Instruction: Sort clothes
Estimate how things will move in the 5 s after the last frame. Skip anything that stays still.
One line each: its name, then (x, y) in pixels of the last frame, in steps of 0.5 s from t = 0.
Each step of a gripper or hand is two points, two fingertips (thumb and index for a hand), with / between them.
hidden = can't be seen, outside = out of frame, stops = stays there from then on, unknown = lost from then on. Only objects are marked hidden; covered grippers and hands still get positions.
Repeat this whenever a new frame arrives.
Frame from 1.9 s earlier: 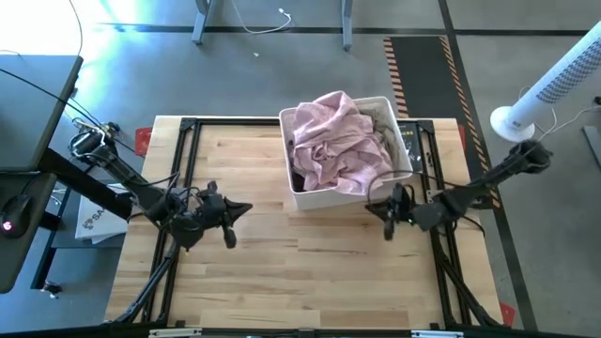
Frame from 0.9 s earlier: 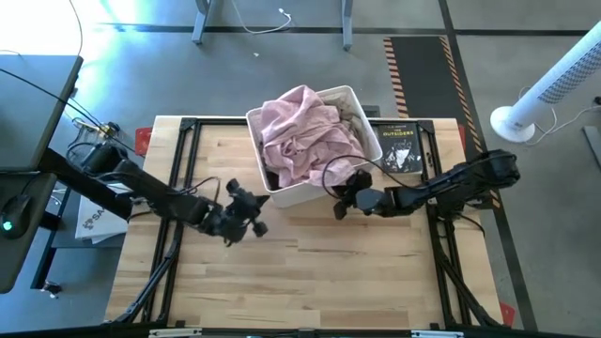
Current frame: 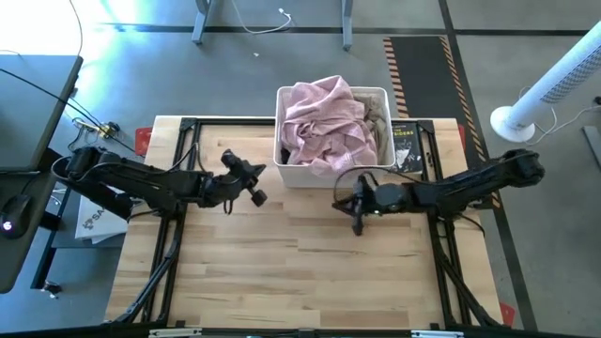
white laundry basket with clothes: (333, 136) (332, 136) (296, 137) (272, 138) (275, 137) (283, 136) stops
robot's left gripper: (267, 166)/(267, 166) (265, 180)/(265, 180) (264, 178)/(264, 178) (234, 176)/(234, 176) (232, 174)/(232, 174) (255, 178)/(255, 178) (230, 170)/(230, 170) (233, 184)/(233, 184) (233, 184)/(233, 184) (237, 185)/(237, 185) (238, 183)/(238, 183)
robot's right gripper: (331, 204)/(331, 204) (387, 184)/(387, 184) (367, 165)/(367, 165) (384, 171)/(384, 171) (382, 172)/(382, 172) (382, 174)/(382, 174) (387, 190)/(387, 190) (391, 209)/(391, 209) (391, 213)/(391, 213) (380, 195)/(380, 195) (378, 191)/(378, 191)

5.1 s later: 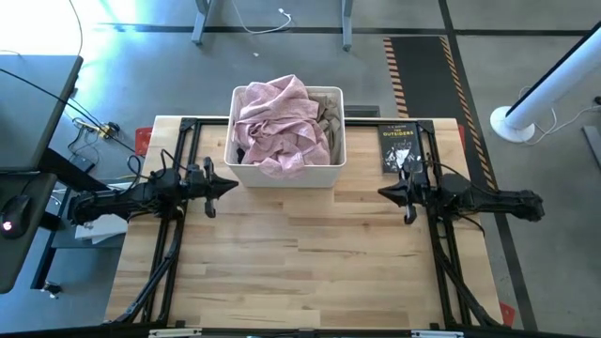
human hand: outside outside outside outside outside outside (0, 207)/(7, 195) (1, 205)/(17, 195) stops

